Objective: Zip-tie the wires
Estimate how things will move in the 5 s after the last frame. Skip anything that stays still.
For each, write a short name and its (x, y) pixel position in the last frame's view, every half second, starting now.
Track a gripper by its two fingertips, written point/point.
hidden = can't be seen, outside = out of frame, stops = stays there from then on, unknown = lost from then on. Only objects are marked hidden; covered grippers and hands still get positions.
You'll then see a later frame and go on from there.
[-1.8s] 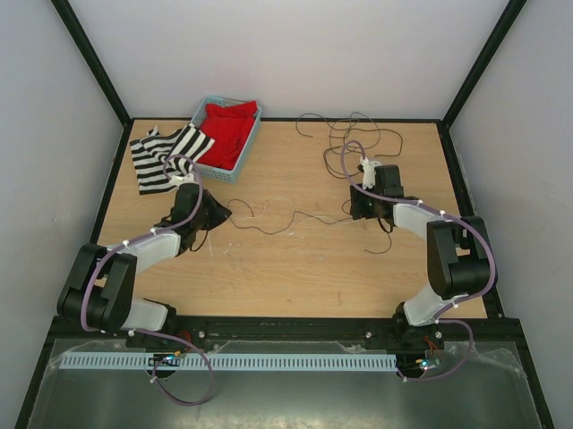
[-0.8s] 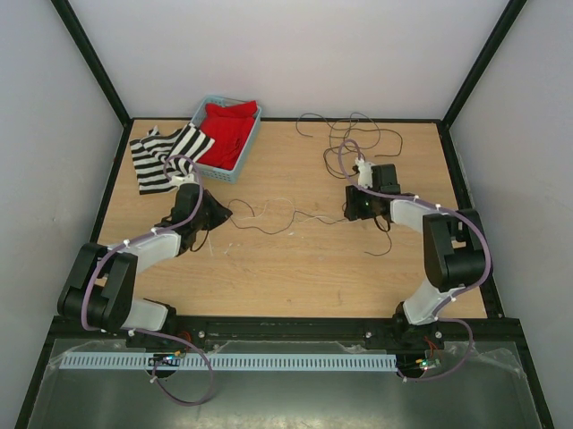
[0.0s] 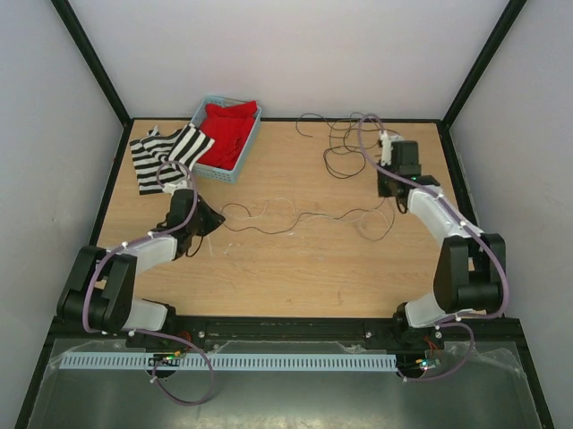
dark brown wire: (313, 219) (324, 220) stops
dark purple wire: (342, 133) (342, 133) (342, 133) (342, 133) (342, 133) (341, 133) (339, 136) (336, 145) (333, 154) (332, 167) (334, 179)
gray wire: (341, 134) (341, 134) (341, 134) (341, 134) (341, 134) (341, 134) (340, 135) (336, 139) (333, 142) stops
robot's left gripper: (222, 218)/(222, 217) (216, 217)/(216, 216) (215, 220)/(215, 220) (204, 221)/(219, 210) (191, 186)/(213, 172) (200, 165)/(221, 160) (195, 148)/(215, 145) (224, 131)/(241, 131) (251, 129)/(265, 134) (297, 149)/(304, 161) (314, 153)/(319, 164)
robot's right gripper: (384, 188)/(384, 188) (432, 208)/(432, 208) (419, 218)/(424, 218) (399, 182)/(425, 184) (368, 142)/(392, 145) (367, 136)/(380, 138) (376, 130)/(376, 130) (404, 57)/(404, 57) (388, 95)/(388, 95) (366, 139)/(366, 139) (362, 146)/(362, 146)

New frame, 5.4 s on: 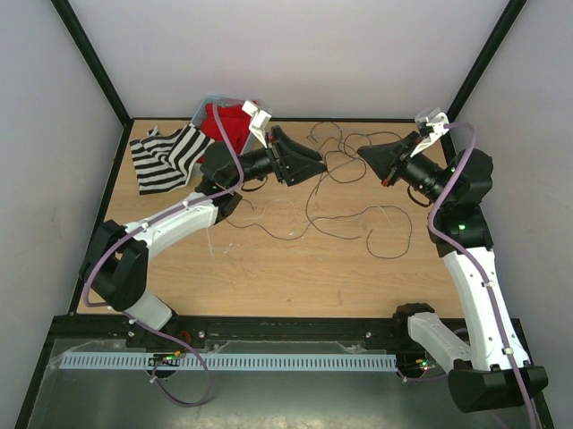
dark purple wire: (334, 188) (343, 186) (362, 188) (333, 203) (313, 221) (309, 225) (308, 225) (308, 225) (310, 221) (313, 217) (312, 213)
robot's left gripper: (324, 156)/(326, 166) (329, 161)/(329, 162) (336, 182)/(337, 183) (296, 213)/(296, 213) (261, 215)/(262, 215) (256, 216)/(256, 216) (253, 217)/(253, 217) (252, 214)/(253, 214) (252, 214)/(252, 214) (242, 217)/(243, 217) (231, 221)/(231, 221)
robot's right gripper: (360, 148)/(360, 148) (365, 149)/(365, 149) (421, 155)/(421, 155) (363, 191)/(363, 191) (330, 213)/(350, 203) (335, 234)/(353, 226) (359, 234)/(377, 232) (356, 240)/(370, 238) (363, 243)/(363, 243) (399, 205)/(399, 205) (427, 199)/(427, 199)

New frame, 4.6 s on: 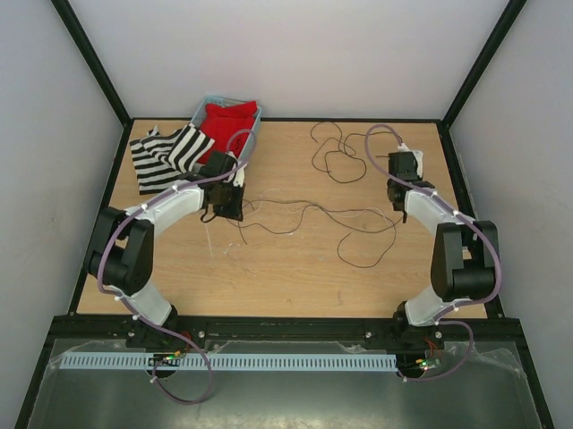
robot's left gripper: (241, 218)/(241, 219) (228, 219)/(229, 219) (223, 216)/(223, 216) (222, 221)/(223, 221) (217, 217)/(223, 221) (210, 209)/(231, 216) (207, 196)/(235, 198) (263, 201)/(279, 211) (289, 229)/(301, 241) (299, 235)/(302, 239) (298, 232)/(298, 233)
robot's right gripper: (412, 203)/(412, 203) (423, 199)/(423, 199) (411, 208)/(411, 208) (404, 210)/(404, 210) (396, 205)/(403, 206) (381, 185)/(402, 187) (370, 163)/(392, 167) (359, 175)/(381, 178) (360, 182)/(383, 184) (357, 190)/(378, 192) (357, 202)/(369, 203)

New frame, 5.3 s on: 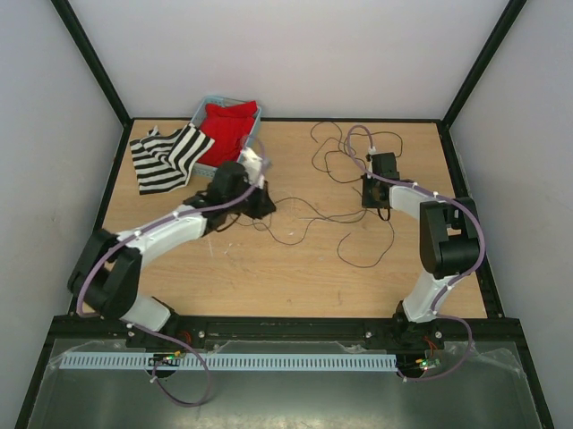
dark purple wire: (309, 211) (301, 212) (304, 214) (306, 215) (307, 216) (307, 217) (305, 216) (301, 210) (297, 205) stops
robot's left gripper: (275, 208)/(275, 208) (219, 210)/(220, 210) (206, 214)/(206, 214) (206, 212)/(206, 211) (206, 212)/(206, 212) (207, 211)/(208, 211) (213, 208)/(213, 208) (209, 209)/(218, 208) (194, 206)/(222, 200) (182, 167)/(211, 158) (185, 163)/(214, 156)
robot's right gripper: (366, 204)/(367, 204) (387, 201)/(387, 201) (409, 203)/(409, 203) (407, 204)/(407, 204) (405, 204)/(405, 204) (403, 202)/(403, 202) (388, 195)/(390, 195) (379, 194)/(387, 195) (373, 188)/(394, 191) (360, 155)/(382, 157) (329, 135)/(350, 132)

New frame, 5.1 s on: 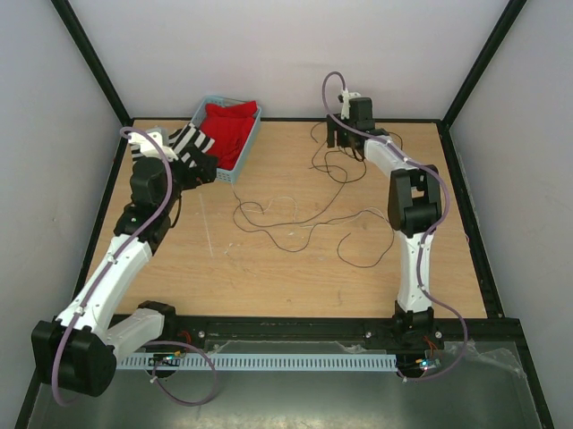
gray wire: (329, 144) (335, 146) (348, 114) (371, 86) (367, 101) (356, 128) (347, 151) (346, 158) (345, 164) (345, 166) (341, 169)
robot's left gripper: (185, 163)/(214, 156) (191, 165)/(219, 159) (212, 152)/(237, 150) (240, 131)/(258, 132) (249, 138)/(265, 138) (280, 145)/(289, 150) (314, 154)/(316, 158) (329, 161)/(329, 162) (333, 135)/(333, 135) stops
robot's right gripper: (330, 140)/(350, 137) (347, 136)/(347, 136) (371, 63)/(371, 63) (399, 57)/(399, 57) (391, 34)/(391, 34) (375, 100)/(375, 100) (360, 132)/(360, 132) (368, 136)/(368, 136) (354, 158)/(381, 147) (336, 205)/(360, 197) (339, 207)/(363, 202)

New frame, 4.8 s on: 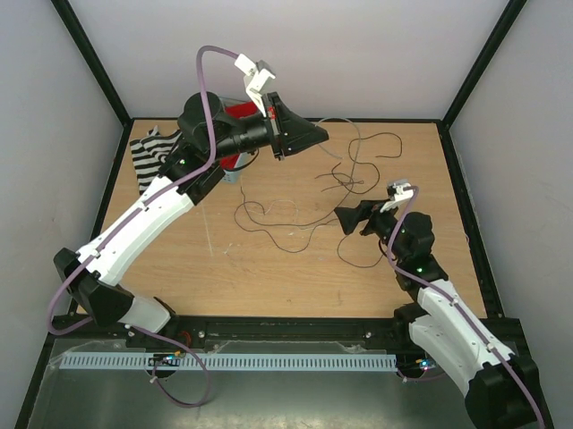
gray wire: (342, 168) (339, 171) (346, 167) (353, 168) (353, 170) (336, 179) (319, 187) (316, 196) (311, 208) (312, 217) (313, 218)
robot's left gripper: (328, 133)/(328, 134) (332, 136)/(332, 136) (337, 134)/(337, 134) (343, 135)/(343, 135) (332, 136)/(332, 137) (217, 154)/(218, 154) (233, 192)/(233, 192) (233, 195)/(233, 195) (233, 204)/(233, 204) (237, 205)/(238, 205) (235, 207)/(237, 209)
robot's right gripper: (336, 208)/(360, 201) (333, 210)/(355, 204) (327, 214)/(347, 208) (326, 206)/(343, 200) (337, 202)/(337, 202) (373, 176)/(373, 176) (397, 192)/(397, 192) (395, 207)/(395, 207) (389, 213)/(390, 213) (374, 216)/(392, 212) (369, 204)/(393, 199)

